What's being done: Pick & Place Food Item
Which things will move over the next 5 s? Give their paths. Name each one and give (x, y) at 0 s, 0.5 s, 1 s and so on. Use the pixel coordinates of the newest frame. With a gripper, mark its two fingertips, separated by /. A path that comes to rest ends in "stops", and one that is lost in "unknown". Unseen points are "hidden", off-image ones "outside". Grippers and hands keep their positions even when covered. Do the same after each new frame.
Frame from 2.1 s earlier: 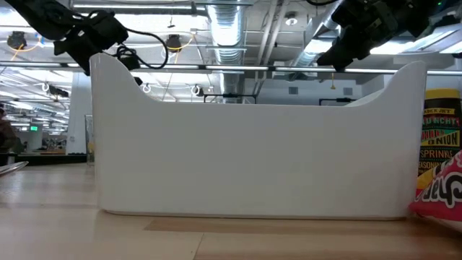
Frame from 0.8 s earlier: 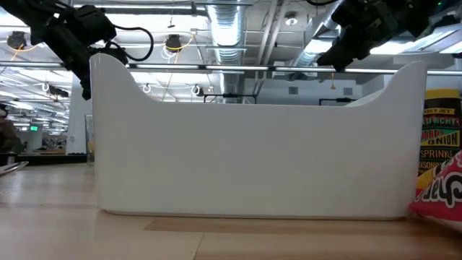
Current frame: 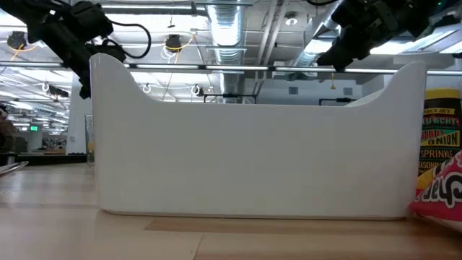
robot's left gripper: (126, 105)/(131, 101) (147, 72)/(150, 66) (171, 95)/(173, 92) (167, 122)/(167, 122) (149, 133)/(149, 133) (141, 136)/(141, 136) (143, 115)/(143, 115) (136, 125)/(136, 125) (133, 123)/(133, 123) (159, 85)/(159, 85) (178, 27)/(178, 27)

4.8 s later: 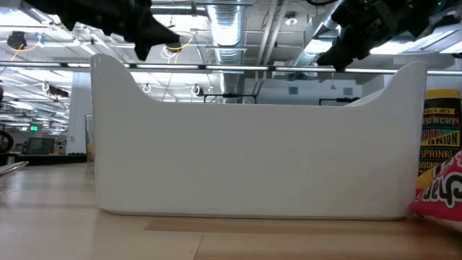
robot's left gripper: (178, 37)/(178, 37) (172, 7)/(172, 7) outside outside (184, 18)/(184, 18) stops
robot's right gripper: (318, 61)/(317, 62) (318, 62)/(317, 62) (318, 62)/(317, 62) (318, 62)/(317, 62) (317, 61)/(317, 61) (315, 56)/(315, 58) (328, 56)/(328, 58) (373, 86)/(373, 86) (407, 68)/(407, 68) outside outside

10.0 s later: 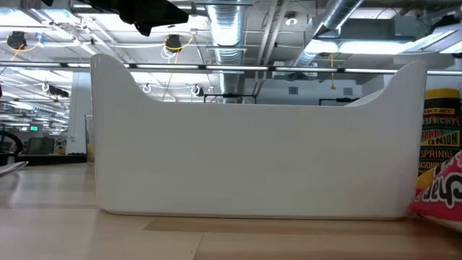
teal and yellow snack bag: hidden hidden hidden hidden hidden hidden hidden hidden (461, 55) (457, 40) (435, 38)

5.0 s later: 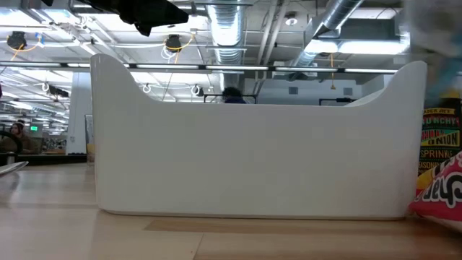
teal and yellow snack bag: (435, 38) (367, 35) (308, 41) (280, 29) (265, 15) (268, 11) (250, 10) (226, 17) (217, 19) (218, 17) (219, 14)
robot's left gripper: (187, 17)/(187, 17) (187, 17)/(187, 17) (187, 17)/(187, 17) (188, 13)/(188, 13) outside (206, 3)/(206, 2) (209, 9)/(205, 5) (204, 6)/outside (207, 8)/outside outside outside

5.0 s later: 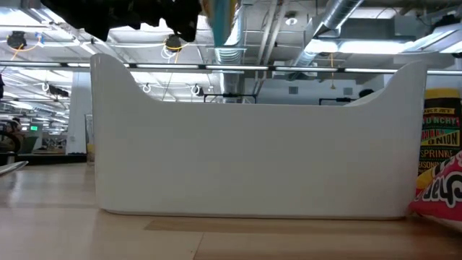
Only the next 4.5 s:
teal and yellow snack bag: (219, 14) (222, 13) (225, 12) (227, 12) (229, 12) (230, 12) (230, 13) (229, 14) stops

